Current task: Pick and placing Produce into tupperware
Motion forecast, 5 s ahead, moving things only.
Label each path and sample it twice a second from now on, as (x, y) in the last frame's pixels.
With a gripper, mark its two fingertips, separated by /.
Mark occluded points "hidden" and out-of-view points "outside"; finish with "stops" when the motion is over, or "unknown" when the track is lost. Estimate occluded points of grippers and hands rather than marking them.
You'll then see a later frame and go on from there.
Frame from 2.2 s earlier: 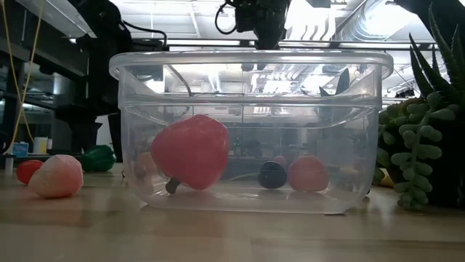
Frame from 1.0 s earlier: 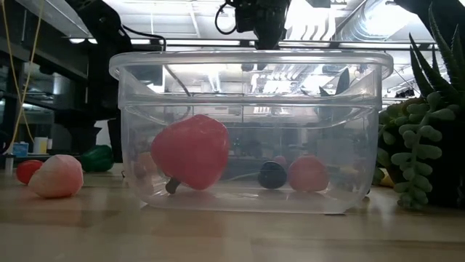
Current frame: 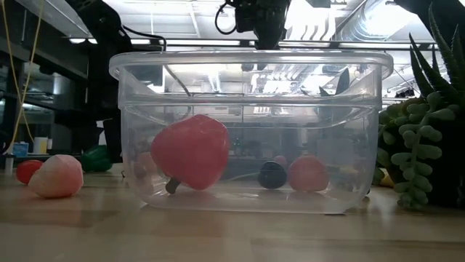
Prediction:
green bell pepper: (96, 159) (95, 155) (94, 152) (100, 141) (136, 100) (172, 58) (177, 38) (182, 21) hidden hidden hidden
robot's left gripper: (91, 154)/(111, 153) (90, 154)/(110, 153) (87, 154)/(107, 150) (98, 138)/(116, 132) (148, 92)/(162, 81) (174, 62)/(184, 47) (185, 39)/(192, 19) (189, 20)/outside outside outside outside
robot's right gripper: (259, 65)/(259, 69) (259, 65)/(259, 69) (253, 52)/(253, 56) (259, 42)/(259, 46) (268, 46)/(269, 49) (286, 28)/(287, 31) outside/(305, 3) outside outside outside outside

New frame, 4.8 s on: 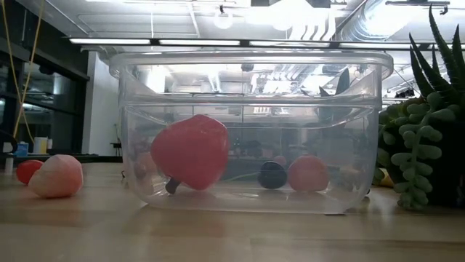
green bell pepper: hidden hidden hidden hidden hidden hidden hidden hidden (218, 1) (224, 2) (238, 12)

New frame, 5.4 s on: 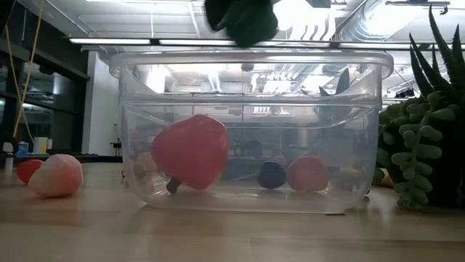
green bell pepper: (249, 20) (254, 48) (252, 60) (250, 68) (249, 68) (249, 68) (241, 84) (237, 96) (233, 96) (222, 96) (205, 95)
clear plastic container: (251, 130) (251, 130) (251, 130) (251, 130) (251, 130) (251, 130) (228, 130) (205, 130) (201, 130) stops
red bell pepper: (190, 152) (190, 152) (190, 152) (190, 152) (190, 152) (190, 152) (173, 152) (155, 152) stops
small dark round fruit: (272, 175) (272, 175) (272, 175) (272, 175) (272, 175) (272, 175) (264, 175) (245, 174) (237, 174) stops
small red round fruit: (308, 174) (308, 174) (308, 174) (308, 174) (308, 174) (308, 174) (293, 174) (271, 174) stops
robot's left gripper: (265, 21)/outside (265, 53)/(271, 19) (266, 65)/(272, 33) (266, 65)/(271, 33) (266, 65)/(271, 33) (266, 65)/(271, 33) (266, 65)/(271, 33) (256, 89)/(259, 62) (255, 90)/(257, 63) (242, 93)/(240, 67) (228, 93)/(220, 62)

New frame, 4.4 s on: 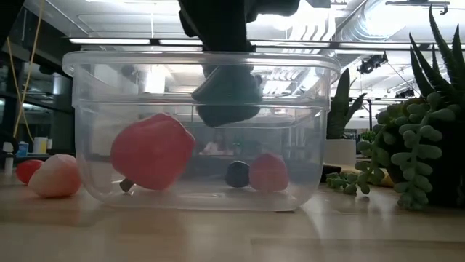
green bell pepper: (227, 97) (205, 95) (210, 107) (246, 158) (275, 158) stops
robot's left gripper: (247, 92)/(246, 65) (228, 93)/(221, 63) (227, 92)/(219, 61) (226, 95)/(215, 50) (239, 13)/outside outside outside outside outside outside (133, 1)/(133, 0)

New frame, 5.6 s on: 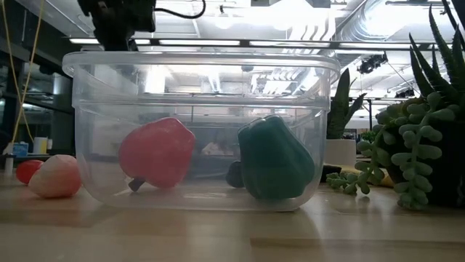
robot's left gripper: (128, 60)/(128, 60) (144, 67)/(144, 67) (144, 87)/(144, 87) (144, 89)/(144, 89) (153, 84)/(153, 84) (152, 98)/(160, 97) (145, 118)/(168, 116) (132, 120)/(154, 119) (130, 133)/(156, 132) (128, 135)/(159, 133) (128, 139)/(156, 137)
robot's right gripper: outside outside/(257, 3) (257, 3)/(258, 8) outside outside (332, 25)/(331, 25) (345, 56)/(345, 57) stops

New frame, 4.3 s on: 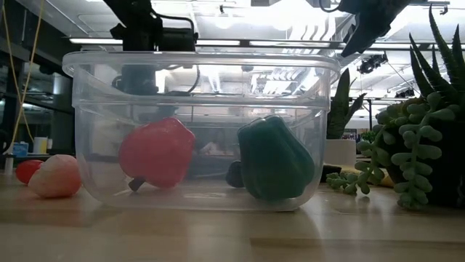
robot's left gripper: (125, 135)/(158, 133) (134, 135)/(161, 133) (126, 140)/(154, 139) (132, 154)/(161, 152) (130, 154)/(158, 153) (127, 154)/(156, 153) (118, 153)/(148, 154) (114, 152)/(145, 154) (118, 153)/(148, 154) stops

